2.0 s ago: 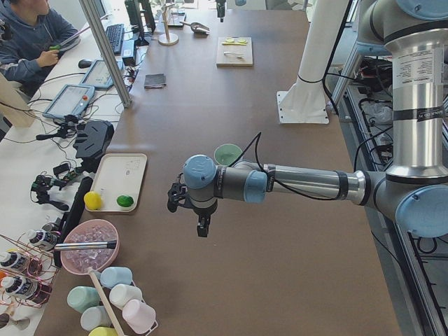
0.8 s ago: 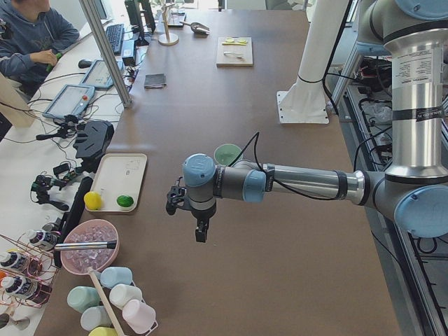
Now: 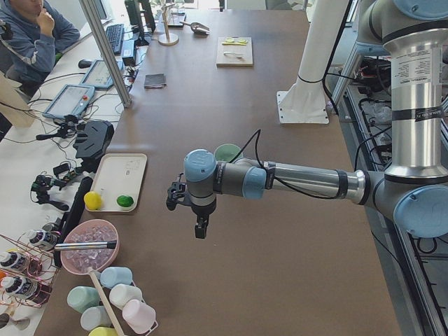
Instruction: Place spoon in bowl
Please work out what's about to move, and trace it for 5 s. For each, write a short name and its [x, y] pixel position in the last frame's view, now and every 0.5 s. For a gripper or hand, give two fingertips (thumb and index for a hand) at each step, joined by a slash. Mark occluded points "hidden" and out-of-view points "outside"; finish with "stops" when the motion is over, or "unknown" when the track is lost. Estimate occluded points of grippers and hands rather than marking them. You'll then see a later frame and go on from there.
light green bowl: [228, 156] [228, 156] hidden hidden hidden hidden [228, 156] [228, 156] [228, 155] [225, 146] [223, 131]
left gripper: [199, 238]/[201, 234] [196, 235]/[198, 232] [194, 225]/[195, 221] [192, 209]/[193, 206] [189, 194]/[191, 191] [202, 182]/[203, 178] [217, 171]/[217, 166] [219, 172]/[220, 167] [221, 169]/[222, 165] [219, 160]/[220, 157] [219, 143]/[220, 140]
right gripper: [221, 12]/[221, 10] [221, 12]/[221, 10] [222, 14]/[222, 12] [222, 16]/[222, 14] [223, 18]/[223, 16] [225, 26]/[225, 24] [228, 36]/[228, 33] [229, 38]/[229, 36] [229, 39]/[229, 37] [229, 41]/[228, 39] [229, 45]/[229, 43]

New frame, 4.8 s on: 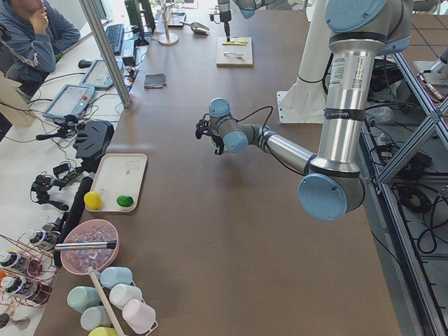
light green bowl: [224, 141] [222, 118] [223, 102] [227, 102] [231, 102] [235, 102] stops
left gripper: [218, 155]/[220, 152] [220, 129]/[221, 127] [223, 112]/[223, 109] [227, 112]/[227, 109] [231, 111]/[231, 109] [233, 112]/[234, 109] [230, 115]/[231, 112] [227, 117]/[228, 114] [224, 121]/[224, 117] [219, 124]/[220, 121] [214, 134]/[215, 131]
right gripper: [228, 42]/[228, 40] [229, 49]/[229, 47] [229, 54]/[229, 52] [228, 55]/[228, 53] [227, 55]/[227, 53] [227, 58]/[227, 56] [229, 66]/[229, 64] [231, 74]/[231, 72] [229, 78]/[229, 76] [224, 76]/[224, 74] [219, 70]/[219, 68]
person's hand: [41, 12]/[45, 8] [40, 13]/[44, 9] [39, 14]/[44, 10] [37, 14]/[42, 10] [36, 15]/[40, 10] [35, 15]/[39, 10] stops

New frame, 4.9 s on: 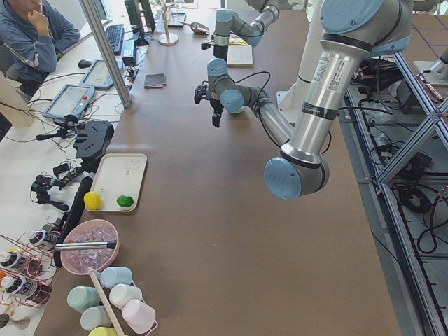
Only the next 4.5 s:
left gripper: [216, 127]/[216, 124] [207, 167]/[209, 164] [199, 207]/[201, 205] [195, 229]/[198, 226] [197, 230]/[198, 227] [198, 232]/[199, 228] [200, 232]/[201, 229] [199, 231]/[200, 228] stops
right gripper: [219, 74]/[219, 72] [217, 50]/[217, 48] [215, 26]/[215, 24] [213, 13]/[213, 11] [213, 11]/[213, 9] stops
person's hand: [31, 15]/[36, 11] [33, 15]/[37, 11] [35, 15]/[39, 11] [36, 15]/[40, 11] [37, 15]/[41, 11] [38, 15]/[42, 11] [43, 18]/[47, 14] [45, 21]/[50, 19] [47, 24]/[52, 25] [49, 27]/[54, 29]

